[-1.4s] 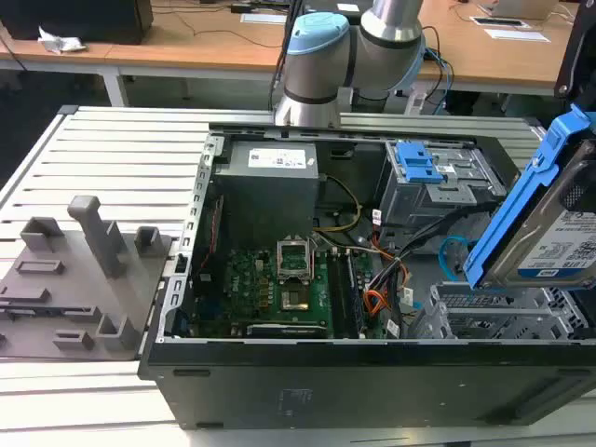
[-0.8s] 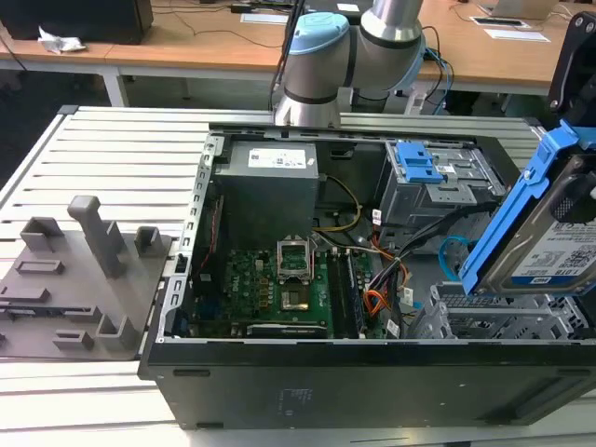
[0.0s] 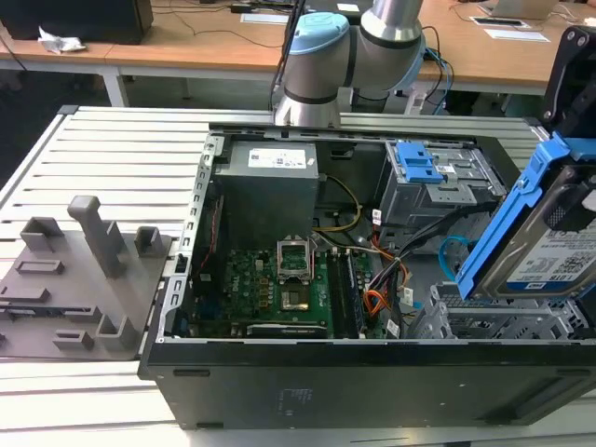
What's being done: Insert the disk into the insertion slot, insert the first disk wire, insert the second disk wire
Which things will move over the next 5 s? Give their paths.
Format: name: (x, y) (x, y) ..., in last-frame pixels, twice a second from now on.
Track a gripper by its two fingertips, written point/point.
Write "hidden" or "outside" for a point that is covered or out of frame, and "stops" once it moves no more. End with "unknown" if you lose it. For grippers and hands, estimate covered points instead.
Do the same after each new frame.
hard disk in blue caddy: (569, 226) (566, 230) (563, 233) (560, 236) (557, 240) (555, 242) (553, 245) (550, 248) (547, 252) (545, 253) (542, 249)
gripper: (542, 194)/(562, 220) (538, 198)/(558, 225) (536, 202)/(555, 228) (533, 206)/(552, 232) (530, 209)/(549, 236) (527, 214)/(545, 241) (525, 216)/(543, 243) (523, 220)/(540, 247) (521, 223)/(538, 249) (518, 227)/(534, 253) (516, 226)/(532, 253)

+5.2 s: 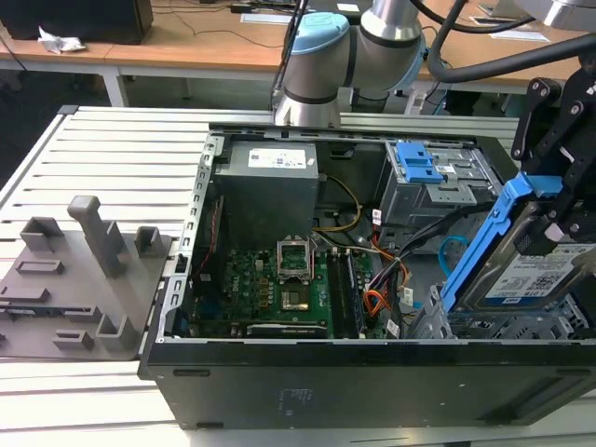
hard disk in blue caddy: (541, 248) (539, 242) (538, 240) (536, 242) (533, 246) (530, 251) (527, 256) (523, 261) (520, 266) (517, 271) (513, 276)
gripper: (514, 221)/(530, 247) (515, 213)/(531, 237) (512, 213)/(527, 237) (511, 215)/(525, 239) (508, 220)/(521, 243) (504, 226)/(517, 249) (500, 232)/(512, 256) (497, 236)/(509, 260) (493, 242)/(504, 265) (489, 248)/(500, 271) (486, 252)/(497, 275)

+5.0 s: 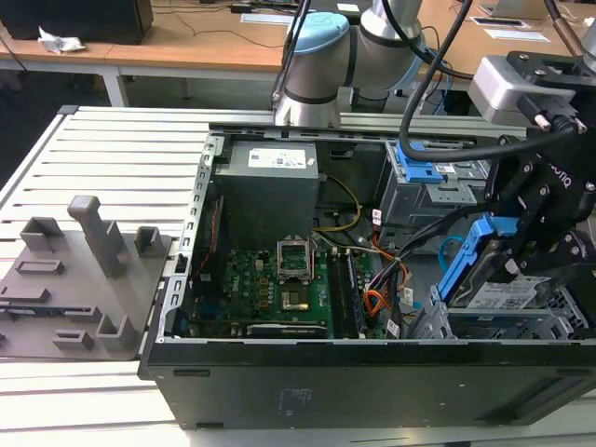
hard disk in blue caddy: (513, 276) (495, 297) (478, 318) stops
gripper: (486, 252)/(497, 275) (485, 248)/(499, 278) (486, 252)/(497, 275) (491, 263)/(492, 264) (491, 263)/(491, 264) (491, 263)/(491, 264) (497, 263)/(498, 264) (495, 272)/(495, 272) (492, 278)/(492, 278) stops

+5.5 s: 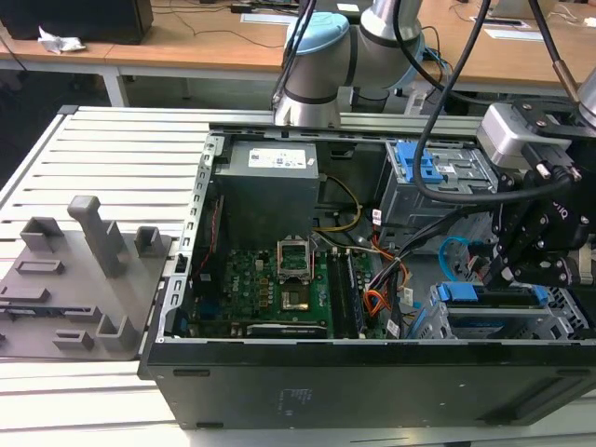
gripper: (495, 280)/(495, 280) (495, 280)/(495, 280) (498, 280)/(498, 280) (518, 279)/(518, 280) (523, 275)/(523, 276) (523, 275)/(523, 276) (519, 267)/(528, 284) (516, 261)/(531, 288) (509, 248)/(522, 273) (501, 235)/(514, 259) (496, 226)/(508, 249)

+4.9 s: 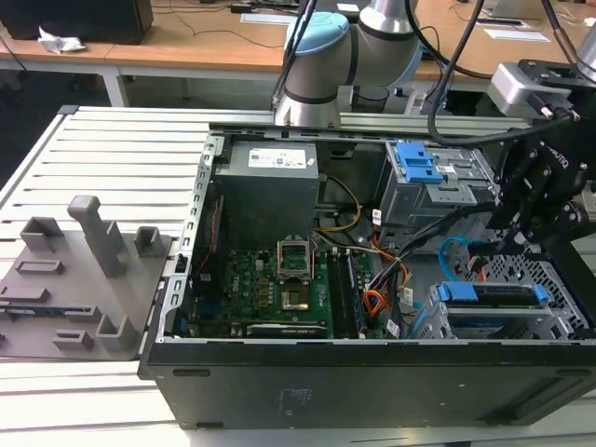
black power connector with colored wires: (488, 253) (488, 253) (488, 253) (488, 253) (488, 253) (488, 253) (488, 254) (488, 255) (490, 258) (493, 263) (497, 271)
gripper: (496, 226)/(508, 249) (493, 230)/(505, 252) (490, 234)/(502, 257) (489, 236)/(500, 258) (489, 237)/(500, 259) (488, 237)/(500, 260) (491, 244)/(502, 265) (494, 252)/(498, 258) (494, 252)/(498, 258) (498, 259)/(501, 264) (505, 271)/(508, 277)

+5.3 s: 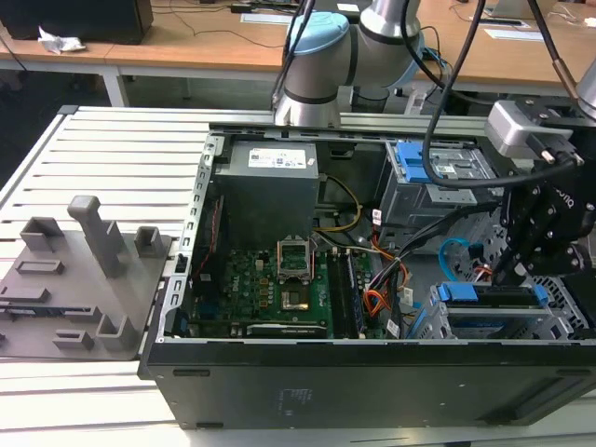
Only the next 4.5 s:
black power connector with colored wires: (500, 277) (501, 278) (501, 278) (504, 278) (507, 278) (507, 279) (507, 280) (508, 281) (511, 283) (512, 284)

